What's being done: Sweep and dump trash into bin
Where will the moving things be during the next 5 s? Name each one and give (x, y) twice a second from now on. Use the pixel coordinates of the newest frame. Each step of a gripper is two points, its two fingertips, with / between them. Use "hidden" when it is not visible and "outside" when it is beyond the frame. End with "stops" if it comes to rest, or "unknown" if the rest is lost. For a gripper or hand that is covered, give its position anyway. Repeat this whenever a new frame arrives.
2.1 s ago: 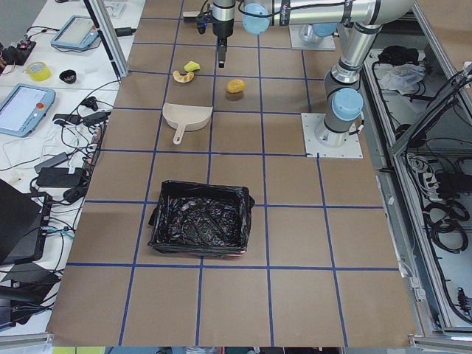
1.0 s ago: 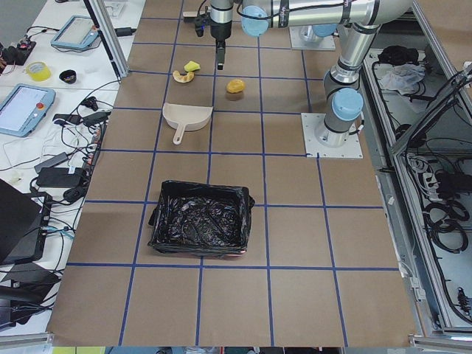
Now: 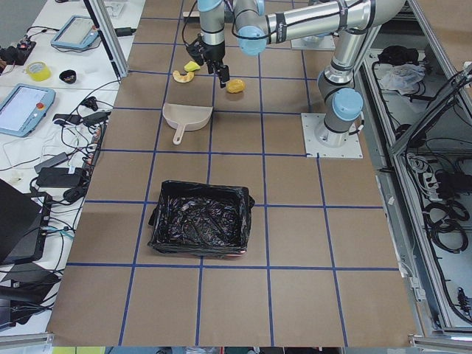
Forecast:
beige dustpan: (187, 119) (187, 119) (187, 119) (187, 119) (187, 119) (186, 119) (186, 118) (186, 118) (182, 110) (179, 99) (179, 93)
robot's left gripper: (222, 87)/(212, 74) (215, 99)/(199, 89) (198, 109)/(179, 101) (189, 118)/(172, 113) (187, 127)/(169, 127) (188, 135)/(170, 136) (187, 139)/(169, 139) (182, 138)/(174, 138) (178, 130)/(171, 130) (176, 114)/(169, 114) (179, 110)/(171, 110)
robot's right gripper: outside outside outside (219, 9)/outside (216, 16)/(216, 7) (219, 16)/(219, 8) (223, 19)/(222, 13) (222, 17)/(221, 11) (222, 17)/(221, 12) (222, 16)/(222, 14) (219, 14)/(219, 12)

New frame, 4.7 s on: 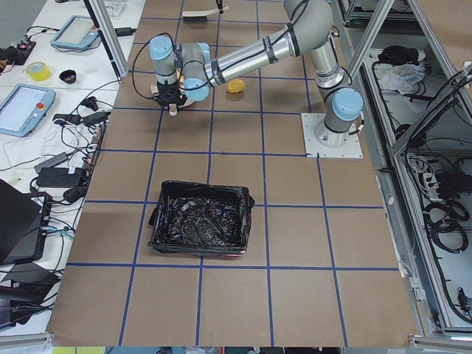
beige dustpan: (177, 94) (181, 92) (184, 90) (187, 88) (188, 87) (189, 86) (188, 85) (188, 85) (187, 85) (198, 85) (210, 86)
hand brush with black bristles: (201, 15) (198, 22) (196, 30) (194, 38) (196, 47) (198, 57) (199, 55) (200, 54) (201, 52) (214, 51) (228, 50)
robot's left gripper: (178, 111)/(170, 112) (179, 108)/(172, 108) (182, 107)/(175, 107) (183, 105)/(176, 105) (184, 103)/(177, 103) (184, 102)/(177, 102) (184, 100)/(177, 100) (185, 97)/(178, 97) (185, 103)/(178, 102) (185, 100)/(178, 99) (195, 100)/(188, 100)
robot's right gripper: (221, 16)/(221, 13) (215, 15)/(215, 12) (209, 28)/(209, 25) (209, 43)/(210, 41) (216, 57)/(216, 54) (220, 68)/(220, 65) (219, 79)/(219, 76) (217, 75)/(217, 71) (221, 56)/(221, 53) (223, 44)/(224, 41) (247, 42)/(247, 39)

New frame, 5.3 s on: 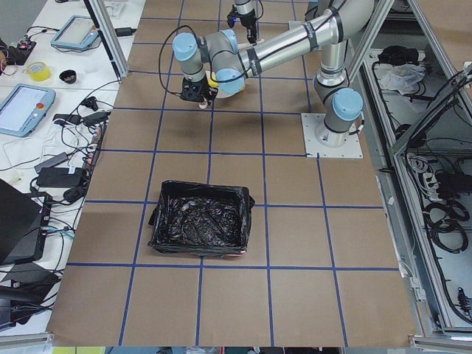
beige dustpan: (218, 86) (221, 98) (224, 105) (225, 102) (227, 100) (230, 97) (227, 94) (225, 91) (220, 89) (209, 90) (202, 104)
hand brush with black bristles: (236, 49) (240, 63) (242, 73) (243, 77) (242, 80) (239, 81) (239, 70) (239, 59) (236, 48) (224, 35) (207, 17)
yellow sponge piece: (212, 83) hidden hidden hidden hidden hidden hidden hidden (220, 82) (210, 84) (204, 98)
orange oval bread roll: hidden hidden (235, 87) (234, 87) (229, 88) (215, 90) hidden hidden hidden hidden hidden
robot's left gripper: (209, 104)/(202, 103) (223, 115)/(216, 114) (224, 125)/(217, 125) (227, 123)/(220, 124) (234, 118)/(227, 118) (233, 115)/(226, 115) (229, 112)/(222, 111) (226, 112)/(219, 112) (218, 111)/(211, 110) (209, 114)/(201, 114) (203, 131)/(195, 131)
robot's right gripper: (255, 49)/(256, 46) (263, 62)/(264, 59) (264, 75)/(265, 72) (266, 80)/(266, 76) (264, 89)/(265, 86) (259, 89)/(260, 85) (261, 75)/(262, 71) (261, 67)/(261, 63) (259, 54)/(260, 51) (248, 40)/(248, 37) (230, 20)/(230, 16)

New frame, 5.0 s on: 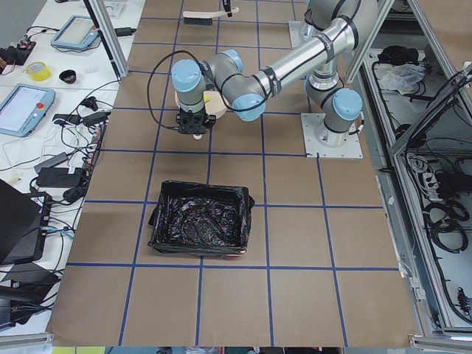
beige dustpan: (201, 105) (197, 123) (196, 148) (196, 174) (196, 198) (198, 219) (200, 241) (203, 243) (207, 243) (210, 243) (202, 202)
hand brush with black bristles: (206, 16) (201, 10) (200, 9) (198, 8) (198, 9) (199, 12) (200, 14) stops
yellow sponge piece: (204, 98) (196, 117) (196, 141) (197, 166) (198, 189) (200, 210) (203, 230) hidden hidden hidden hidden
robot's left gripper: (203, 132)/(195, 132) (197, 155)/(188, 155) (189, 177)/(179, 176) (189, 208)/(179, 207) (195, 237)/(184, 236) (204, 262)/(193, 261) (196, 280)/(184, 279) (192, 282)/(180, 281) (191, 280)/(178, 278) (188, 266)/(176, 264) (183, 231)/(171, 229)
robot's right gripper: (230, 19)/(230, 16) (224, 11)/(223, 7) (219, 8)/(219, 5) (217, 9)/(217, 6) (219, 12)/(219, 9) (221, 14)/(221, 11) (221, 16)/(221, 13) stops

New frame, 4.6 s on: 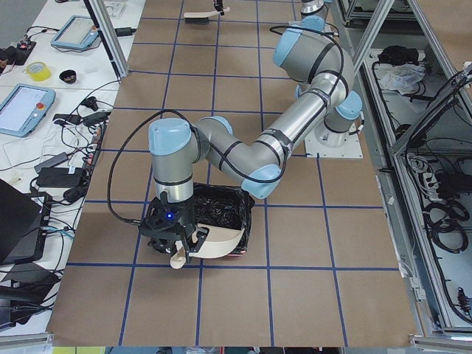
beige dustpan: (211, 243) (199, 192) (188, 151) (176, 129) (170, 116) (173, 117) (177, 119) (180, 119) (183, 119) stops
robot's left gripper: (188, 263)/(176, 261) (181, 219)/(168, 217) (174, 165)/(163, 164) (165, 142)/(155, 142) (162, 135)/(153, 135) (160, 135)/(152, 136) (169, 139)/(161, 139) (172, 140)/(164, 141) (179, 136)/(171, 137) (184, 137)/(177, 137) (188, 137)/(176, 137)
robot's right gripper: (223, 17)/(223, 14) (223, 18)/(223, 14) (223, 19)/(223, 12) (220, 18)/(220, 9) (217, 8)/outside outside outside (216, 1)/outside (217, 0)/outside outside outside

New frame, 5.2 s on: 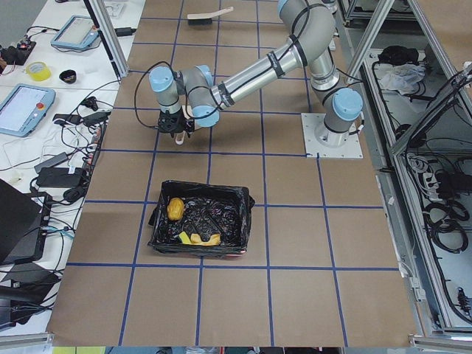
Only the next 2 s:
robot's left gripper: (189, 136)/(174, 137) (179, 130)/(161, 128) (174, 113)/(153, 109) (184, 97)/(164, 85) (204, 79)/(195, 65)

